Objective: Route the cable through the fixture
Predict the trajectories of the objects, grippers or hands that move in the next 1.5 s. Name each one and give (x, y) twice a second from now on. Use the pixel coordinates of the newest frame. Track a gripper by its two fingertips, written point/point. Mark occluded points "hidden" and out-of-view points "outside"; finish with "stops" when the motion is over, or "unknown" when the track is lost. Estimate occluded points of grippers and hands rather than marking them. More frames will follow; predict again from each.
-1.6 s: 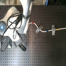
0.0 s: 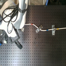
robot's right gripper: (12, 26)/(12, 25) (13, 26)/(13, 25) (13, 26)/(13, 25) (13, 27)/(13, 26)

